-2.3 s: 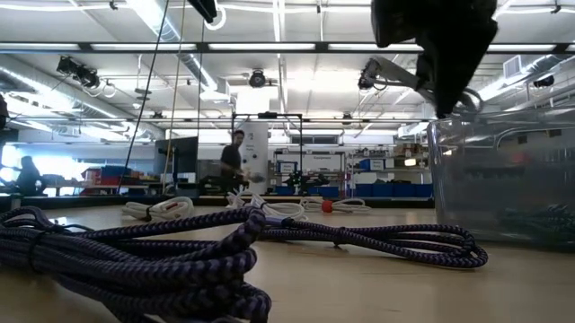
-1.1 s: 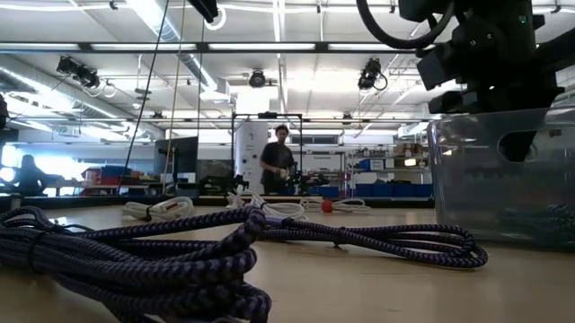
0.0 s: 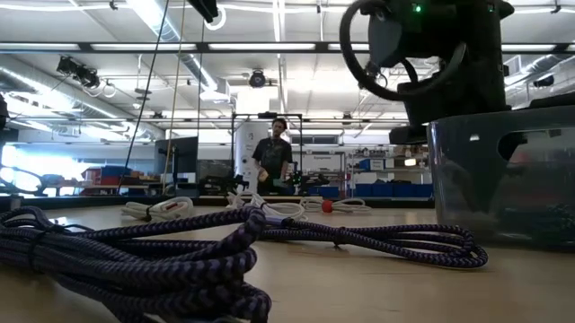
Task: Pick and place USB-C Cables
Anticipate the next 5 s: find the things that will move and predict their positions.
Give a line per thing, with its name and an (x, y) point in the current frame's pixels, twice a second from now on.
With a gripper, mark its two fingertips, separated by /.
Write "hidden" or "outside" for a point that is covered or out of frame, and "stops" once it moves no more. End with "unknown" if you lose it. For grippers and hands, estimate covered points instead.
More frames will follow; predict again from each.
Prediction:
white coiled cable: (481, 203) (473, 209) (467, 214) (465, 217) (465, 217) (465, 217) (467, 217) (470, 217) (473, 217) stops
purple braided cable: (370, 242) (370, 242) (370, 242) (370, 242) (370, 242) (370, 242) (370, 242) (370, 242) (359, 216) (330, 149) (301, 82)
robot's left gripper: (211, 23)/(216, 19) (211, 23)/(216, 19) (211, 23)/(216, 19) (211, 23)/(216, 19) (211, 23)/(215, 19) (199, 27)/(200, 24) (198, 21)/(197, 14) (197, 14)/(194, 5) stops
robot's right gripper: (484, 209)/(480, 208) (487, 208)/(477, 208) (477, 199)/(464, 198) (477, 197)/(454, 195) (415, 117)/(400, 120) (316, 26)/(316, 46) (307, 19)/(315, 46) (363, 118)/(363, 151) (408, 231)/(400, 251) (386, 248)/(386, 249) (323, 143)/(324, 143)

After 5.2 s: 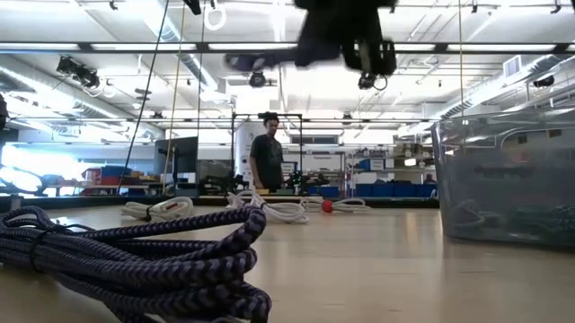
purple braided cable: (289, 56) (435, 34) (491, 90) (548, 146) (558, 189) (552, 214) stops
robot's left gripper: (197, 14)/(195, 5) (198, 14)/(195, 5) (201, 17)/(199, 9) (204, 16)/(202, 9) (204, 16)/(203, 8) (206, 15)/(204, 8) (198, 11)/(194, 0) (195, 7)/outside (202, 8)/outside (203, 8)/outside (206, 9)/outside
robot's right gripper: (301, 63)/(302, 63) (437, 43)/(438, 44) outside outside outside outside (392, 87)/(407, 95) (360, 59)/(368, 65) (342, 124)/(348, 129) (352, 195)/(359, 196) (356, 198)/(361, 197)

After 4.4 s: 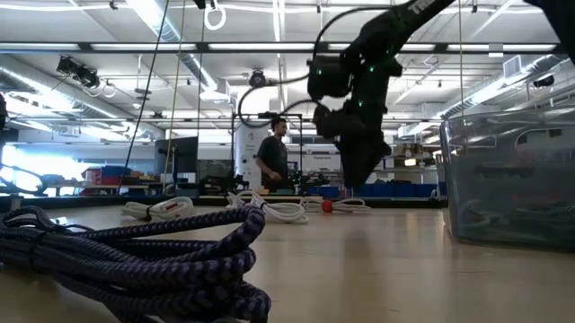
white cable with red tie: (335, 205) (335, 205) (335, 204) (336, 203) (366, 93) (422, 25) (460, 49) (491, 73) (520, 120) (507, 179) (498, 196)
robot's left gripper: (203, 8)/outside (205, 8)/outside (210, 7)/outside (210, 7)/outside (211, 7)/outside (212, 7)/outside (212, 7)/outside (214, 6)/outside (219, 3)/outside stops
robot's right gripper: (349, 187)/(356, 190) (358, 195)/(363, 194) (356, 218)/(361, 217) (355, 215)/(356, 215) (364, 79)/(364, 79) (422, 11)/(422, 11) (489, 52)/(489, 52) (486, 51)/(486, 51) (514, 136)/(514, 136) (503, 204)/(504, 204) (487, 205)/(488, 205)

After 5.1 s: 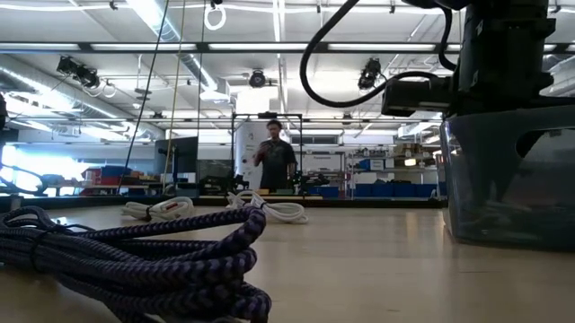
white coiled cable: (487, 218) (479, 218) (475, 218) (475, 218) (475, 218) (475, 218) (475, 218) (475, 218) (475, 218) (475, 218) (445, 217)
purple braided cable: (552, 218) (547, 220) (544, 220) (544, 220) (544, 220) (544, 220) (544, 220) (544, 220) (544, 220) (544, 220) (521, 221)
white cable with red tie: (496, 197) (493, 204) (491, 207) (492, 209) (493, 210) (493, 210) (493, 210) (493, 210) (493, 210) (493, 210) (464, 210)
clear plastic bin: (525, 179) (521, 179) (518, 179) (518, 179) (518, 179) (518, 179) (518, 179) (518, 179) (518, 179) (518, 179) (499, 179)
robot's left gripper: (219, 3)/outside (219, 3)/outside (219, 3)/outside (219, 3)/outside (209, 8)/outside (193, 3)/outside outside outside outside outside outside
robot's right gripper: (485, 205)/(486, 205) (477, 204)/(485, 205) (471, 201)/(490, 204) (499, 173)/(519, 173) (388, 103)/(402, 107) (310, 46)/(317, 50) (374, 79)/(377, 80) (461, 110)/(464, 112) (457, 129)/(462, 136) (480, 171)/(481, 172) (470, 187)/(471, 187)

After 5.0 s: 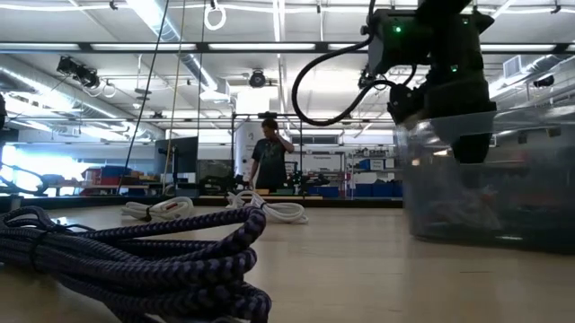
white coiled cable: (445, 217) (417, 213) (368, 204) (361, 205) stops
purple braided cable: (521, 221) (484, 215) (411, 209) (402, 208) stops
white cable with red tie: (464, 210) (431, 207) (381, 198) (374, 198) stops
clear plastic bin: (499, 179) (469, 182) (396, 181) (386, 182) stops
robot's left gripper: outside outside outside outside outside (205, 18)/(205, 12) (231, 121)/(231, 118) (242, 161)/(231, 162) (246, 191)/(234, 197) (249, 192)/(236, 197) (251, 196)/(238, 200)
robot's right gripper: (470, 187)/(471, 187) (435, 189)/(435, 189) (369, 181)/(369, 181) (376, 183)/(377, 183) (360, 169)/(362, 171) (298, 41)/(300, 46) outside outside outside outside outside

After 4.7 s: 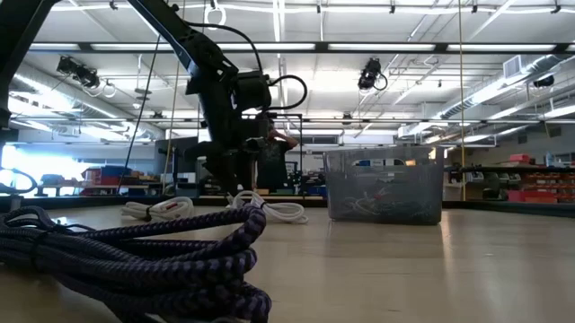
white coiled cable: (239, 202) (237, 204) (241, 198) (275, 146) (332, 74) (357, 76) (362, 95) (368, 129) (378, 160) (380, 179) (378, 188)
robot's left gripper: (250, 193)/(237, 197) (247, 206)/(234, 210) (240, 211)/(238, 212) (287, 145)/(286, 145) (338, 76)/(339, 74) (368, 68)/(370, 65) (369, 108)/(371, 105) (375, 124)/(377, 122) (381, 159)/(384, 157) (384, 181)/(388, 180) (378, 190)/(381, 189)

